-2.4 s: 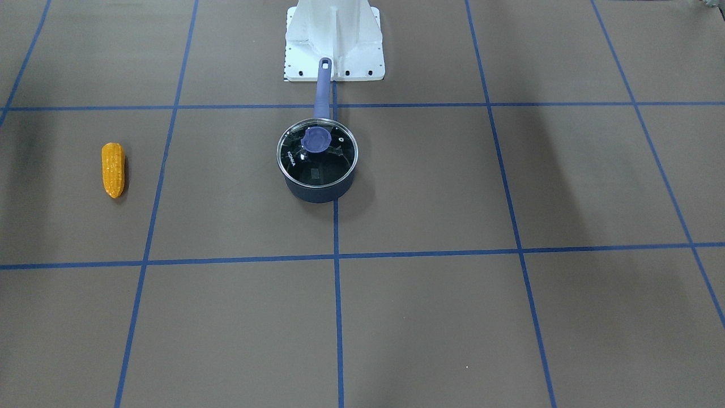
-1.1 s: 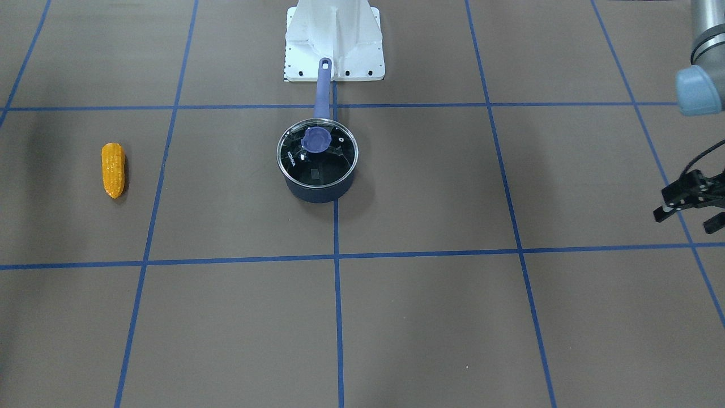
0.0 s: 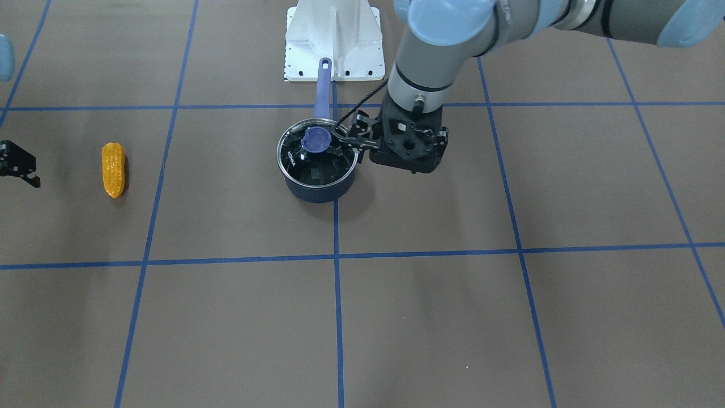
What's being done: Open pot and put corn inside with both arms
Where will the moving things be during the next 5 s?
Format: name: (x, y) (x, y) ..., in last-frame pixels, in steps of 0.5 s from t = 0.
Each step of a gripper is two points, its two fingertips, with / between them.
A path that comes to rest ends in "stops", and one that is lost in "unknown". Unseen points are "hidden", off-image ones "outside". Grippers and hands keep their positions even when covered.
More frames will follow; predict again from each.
robot's left gripper: (414, 172)/(364, 162) (359, 138)/(312, 129) (341, 135)/(297, 125) (339, 142)/(296, 132) (339, 143)/(296, 133) (341, 144)/(298, 134) (341, 145)/(299, 135) (334, 156)/(293, 145) (338, 150)/(297, 138) stops
robot's right gripper: (37, 184)/outside (98, 173)/(53, 183) (127, 167)/(84, 178) (134, 163)/(93, 175) (133, 160)/(95, 171) (130, 162)/(104, 170) (130, 163)/(112, 169) (129, 170)/(110, 175) stops

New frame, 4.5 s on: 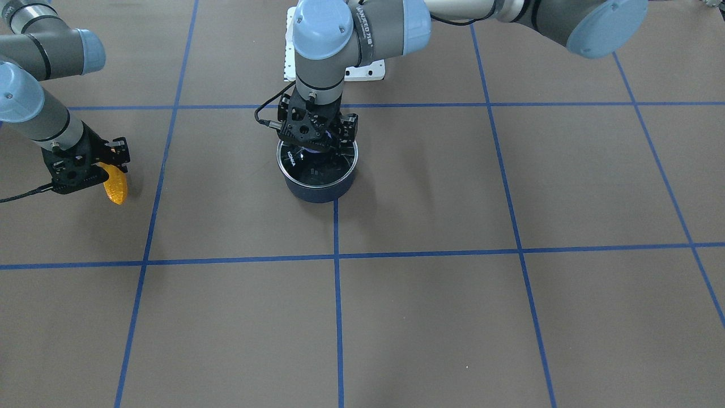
yellow corn cob: (113, 179) (113, 179) (115, 179) (119, 180) (155, 179) (196, 177) (244, 171) (292, 165) (322, 161) stops
glass lid with blue knob: (317, 153) (317, 153) (316, 153) (313, 153) (329, 158) (356, 165) (414, 178) (472, 191) (514, 198) (529, 195) (544, 191)
robot's left gripper: (338, 147)/(298, 135) (334, 145)/(299, 135) (329, 144)/(302, 137) (327, 141)/(301, 134) (333, 144)/(305, 136) (369, 152)/(342, 143) (421, 165)/(394, 156) (479, 180)/(452, 170) (550, 190)/(523, 179) (581, 178)/(557, 166) (586, 182)/(564, 170)
robot's right gripper: (125, 171)/(107, 177) (125, 171)/(106, 177) (125, 172)/(107, 177) (130, 172)/(111, 178) (156, 178)/(136, 184) (214, 162)/(194, 168) (289, 137)/(270, 144) (325, 128)/(298, 139) (326, 127)/(286, 143) (271, 172)/(226, 191) (238, 196)/(191, 218)

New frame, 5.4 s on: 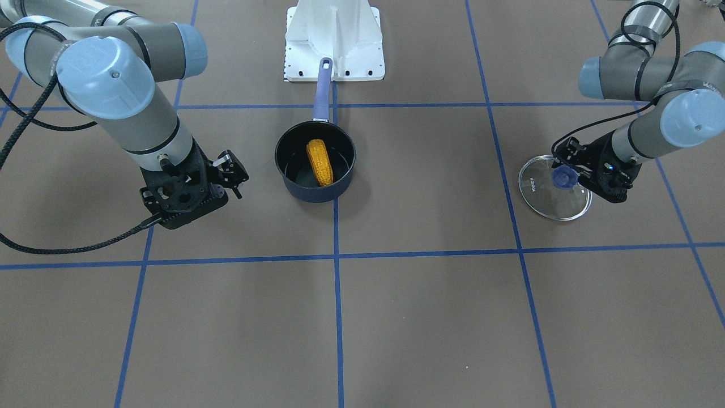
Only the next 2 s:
robot's left gripper: (581, 181)/(557, 167) (614, 186)/(578, 167) (722, 186)/(677, 171) outside outside
robot's right gripper: (236, 198)/(189, 220) (222, 203)/(173, 224) (123, 236)/(64, 255) outside outside

